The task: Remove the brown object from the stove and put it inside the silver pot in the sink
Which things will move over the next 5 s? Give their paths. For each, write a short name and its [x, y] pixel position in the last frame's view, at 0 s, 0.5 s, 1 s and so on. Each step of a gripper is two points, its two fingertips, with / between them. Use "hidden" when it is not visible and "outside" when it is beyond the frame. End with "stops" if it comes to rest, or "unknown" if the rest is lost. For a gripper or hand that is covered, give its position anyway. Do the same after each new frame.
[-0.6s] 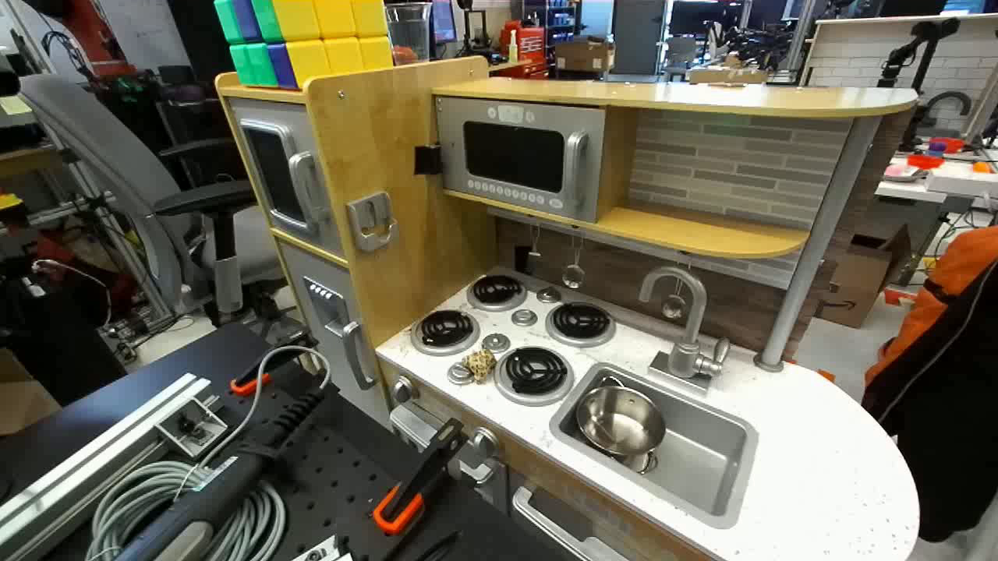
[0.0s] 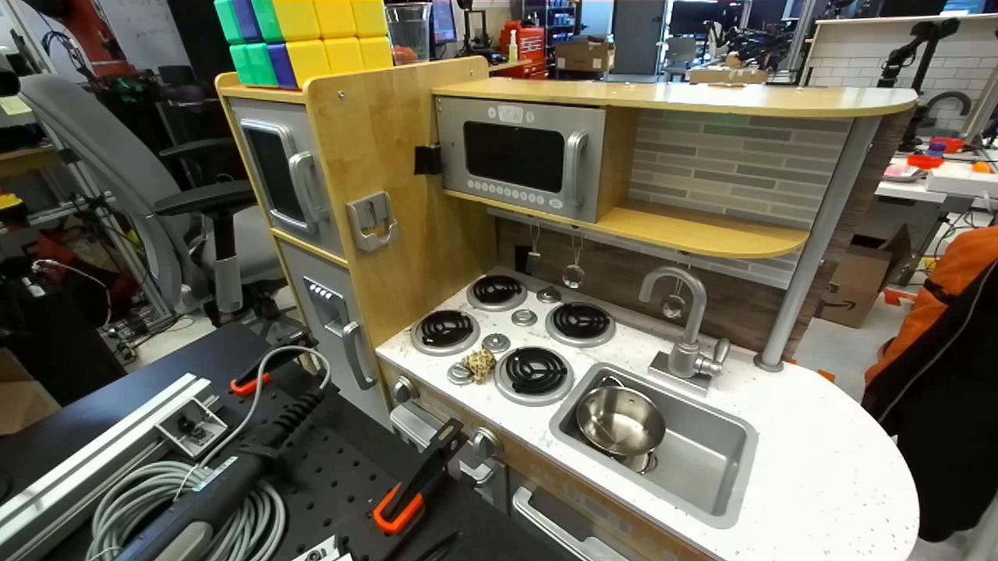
gripper: outside outside outside [539, 51]/outside [544, 84]/[523, 30] [530, 162]/[501, 118] [518, 261]/[490, 221] [497, 325]/[473, 289] [498, 331]/[475, 295] [496, 352]/[476, 316] [486, 375]/[471, 340]

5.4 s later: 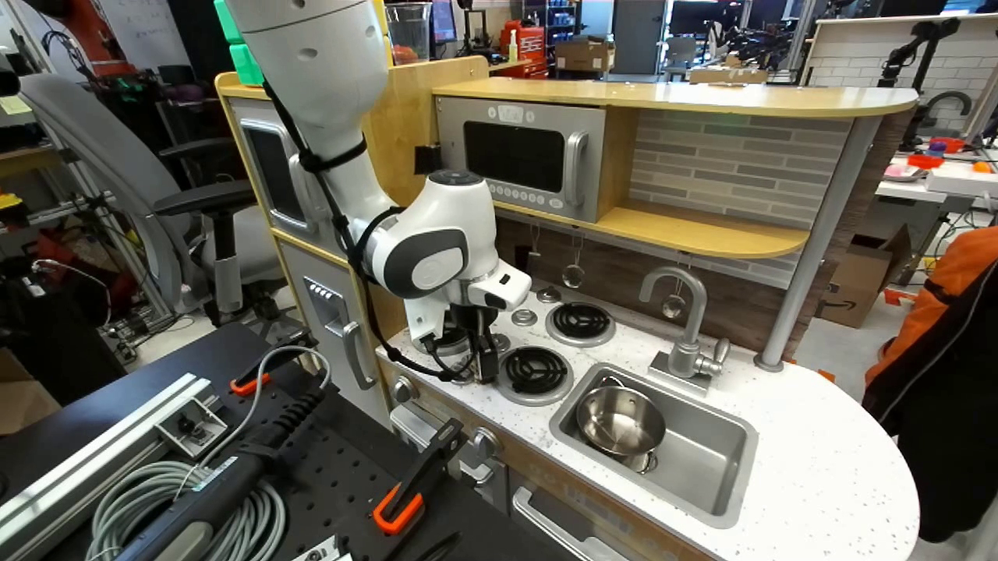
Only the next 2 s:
brown spotted plush toy: [479, 365] [483, 360] hidden [619, 359] [601, 394]
gripper: [488, 380]/[477, 352] [490, 368]/[487, 359] [567, 352]/[567, 351] [618, 380]/[618, 378] [608, 377]/[609, 347]

